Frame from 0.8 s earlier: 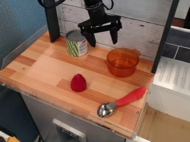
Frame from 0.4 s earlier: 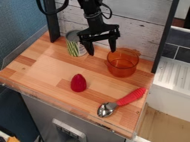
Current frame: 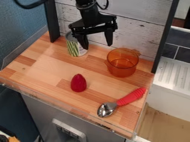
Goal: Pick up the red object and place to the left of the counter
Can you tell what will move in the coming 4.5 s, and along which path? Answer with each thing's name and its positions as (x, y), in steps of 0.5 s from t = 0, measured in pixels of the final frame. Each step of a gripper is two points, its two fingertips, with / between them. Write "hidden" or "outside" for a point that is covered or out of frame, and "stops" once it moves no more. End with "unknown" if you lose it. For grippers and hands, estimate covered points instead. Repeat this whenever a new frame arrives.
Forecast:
red toy strawberry: (78, 83) (78, 83) (78, 83) (78, 83) (78, 83) (76, 82) (66, 72) (46, 62) (39, 58) (38, 57)
black robot gripper: (86, 49)/(110, 46) (78, 79)/(104, 74) (77, 91)/(101, 85) (75, 91)/(98, 84) (72, 89)/(90, 83) (69, 86)/(84, 81) (59, 75)/(74, 70) (40, 66)/(54, 60) (34, 62)/(47, 56) (31, 62)/(47, 54)

